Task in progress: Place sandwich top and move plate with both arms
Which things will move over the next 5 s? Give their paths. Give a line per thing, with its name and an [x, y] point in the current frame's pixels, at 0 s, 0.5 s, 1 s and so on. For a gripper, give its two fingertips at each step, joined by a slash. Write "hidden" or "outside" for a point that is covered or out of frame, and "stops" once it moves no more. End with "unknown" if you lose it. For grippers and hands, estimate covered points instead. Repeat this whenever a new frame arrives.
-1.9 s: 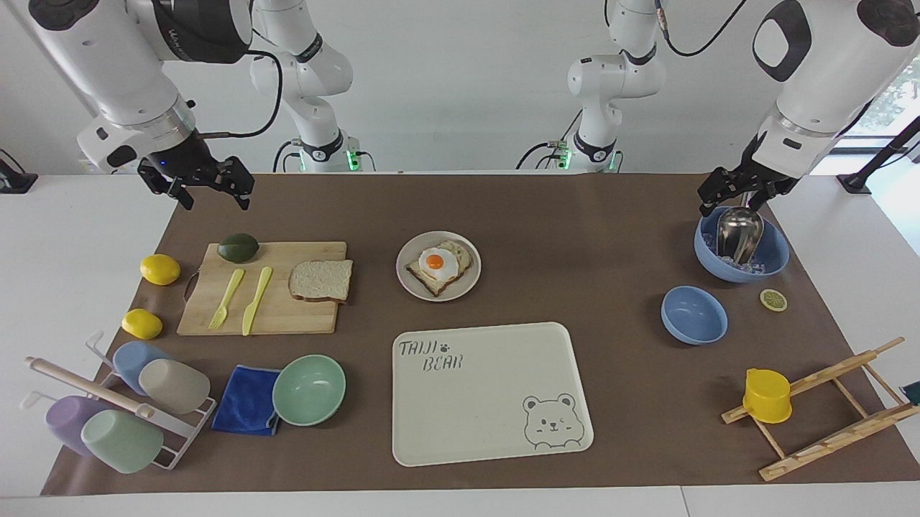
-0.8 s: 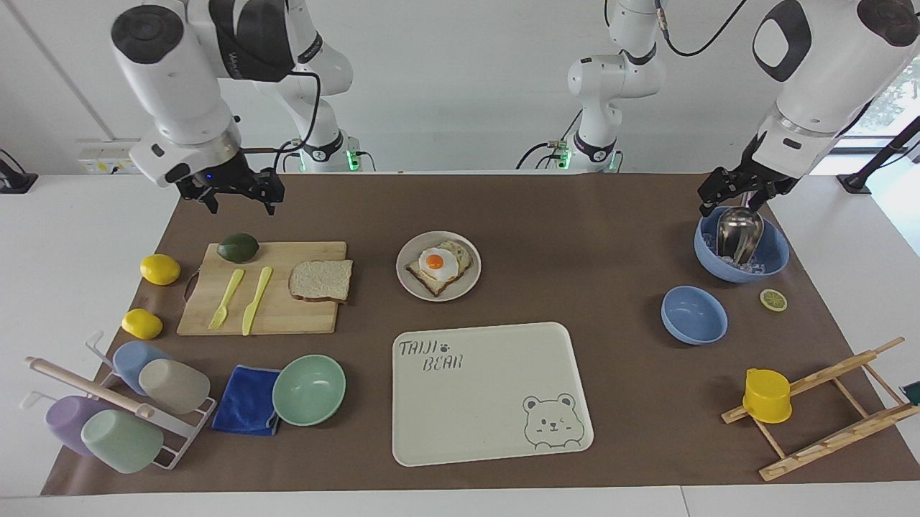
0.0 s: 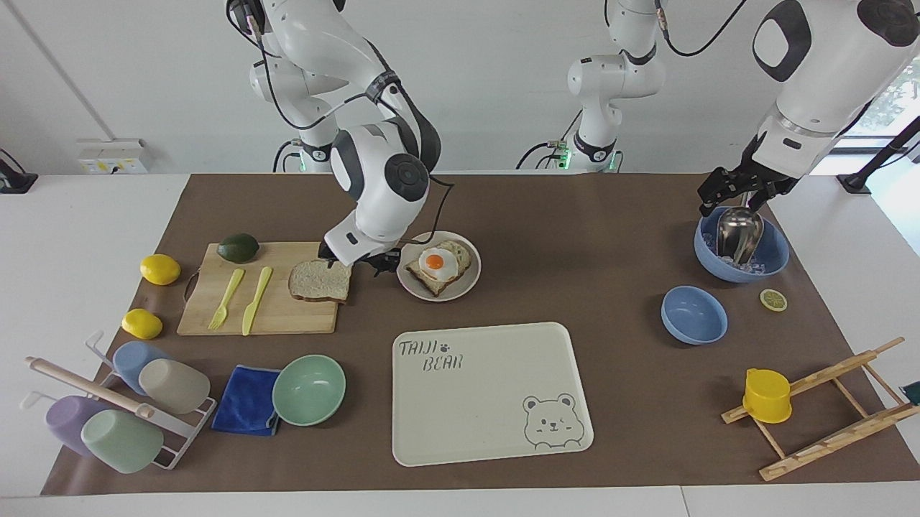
plain bread slice: [321, 280] [321, 280] [321, 280] [321, 280] [316, 280] [339, 274] [394, 259] [416, 266] [425, 267] [431, 268] [433, 269]
robot's right gripper: [330, 264]/[372, 273] [332, 273]/[370, 280] [319, 270]/[355, 277] [322, 272]/[355, 278] [328, 273]/[342, 276] [333, 267]/[338, 267] [394, 241]/[398, 241] [420, 252]/[423, 253] [433, 254]/[437, 254] [437, 253]/[455, 254] [433, 248]/[471, 252]

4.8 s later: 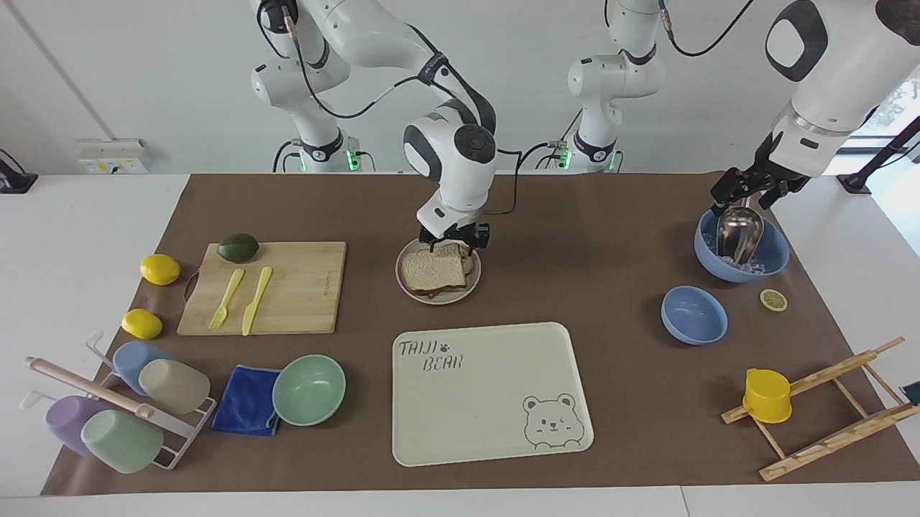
plain bread slice: [433, 269] [433, 269] [433, 269] [433, 269] [433, 269] [433, 269] [433, 269] [433, 269] [434, 270] [438, 276] [467, 289]
round beige plate: [438, 269] [438, 269] [438, 269] [438, 269] [438, 269] [438, 269] [438, 269] [438, 269] [438, 270] [443, 274] [471, 287]
bread slice with egg topping: [440, 270] [440, 270] [440, 270] [440, 270] [440, 270] [440, 270] [440, 270] [440, 270] [441, 271] [445, 276] [473, 289]
robot's left gripper: [720, 211]/[764, 204] [706, 213]/[750, 207] [636, 223]/[676, 223] [548, 236]/[585, 240] [498, 260]/[533, 265] [479, 267]/[511, 271] [471, 264]/[498, 268] [473, 266]/[485, 268] [477, 266]/[478, 266] [481, 269]/[482, 269] [515, 279]/[516, 279]
robot's right gripper: [433, 250]/[467, 253] [409, 249]/[451, 253] [308, 240]/[355, 240] [252, 208]/[301, 208] [225, 203]/[274, 203] [220, 201]/[268, 201] [212, 201]/[261, 201] [200, 197]/[249, 196] [204, 197]/[253, 195] [197, 192]/[246, 194] [191, 192]/[240, 193]

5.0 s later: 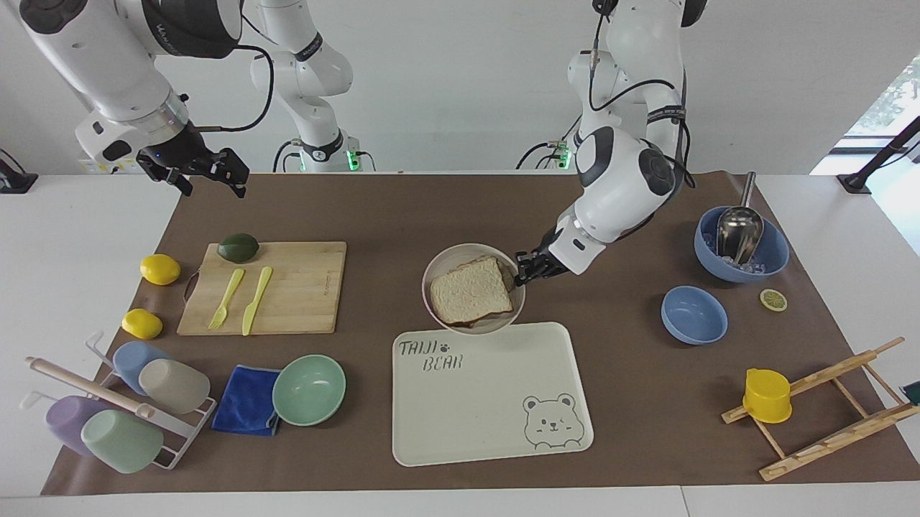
plain bread slice: [470, 290] [478, 351] [471, 372] [469, 379] stops
round beige plate: [473, 289] [481, 345] [475, 365] [473, 372] stops
bread slice with egg topping: [476, 290] [482, 347] [476, 367] [474, 375] stops
robot's left gripper: [518, 281]/[520, 281] [528, 336]/[529, 336] [520, 364]/[522, 364] [518, 364]/[519, 364] [513, 365]/[529, 364] [528, 357]/[565, 355] [591, 322]/[629, 320] [662, 249]/[707, 243] [679, 182]/[726, 181] [678, 193]/[725, 193] [686, 194]/[734, 193]

